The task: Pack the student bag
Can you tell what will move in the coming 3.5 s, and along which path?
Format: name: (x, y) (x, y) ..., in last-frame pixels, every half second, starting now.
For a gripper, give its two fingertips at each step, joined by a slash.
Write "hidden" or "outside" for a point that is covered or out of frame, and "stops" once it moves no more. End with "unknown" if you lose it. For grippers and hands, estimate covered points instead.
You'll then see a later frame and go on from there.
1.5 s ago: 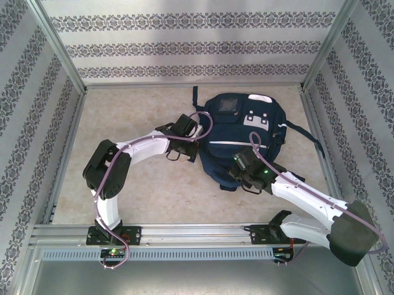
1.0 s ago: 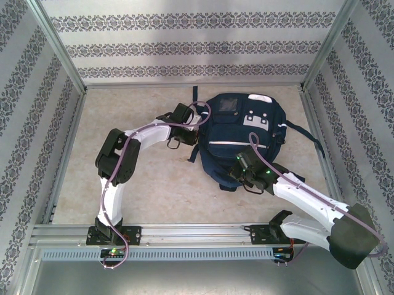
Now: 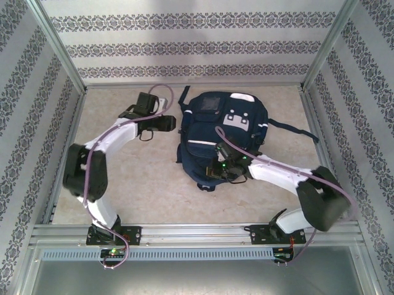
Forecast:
navy blue backpack: (222, 138) (197, 139) (189, 142) stops
robot's left gripper: (162, 123)/(174, 124) (148, 117)/(162, 117) (141, 119)/(158, 119) (127, 121)/(149, 120) (111, 148)/(133, 147) (119, 142)/(139, 142) stops
robot's right gripper: (208, 174)/(209, 174) (200, 175)/(201, 175) (184, 179)/(189, 182) (198, 148)/(218, 151) (256, 131)/(280, 132) (264, 140)/(284, 144) (256, 132)/(277, 133) (255, 133)/(275, 133)

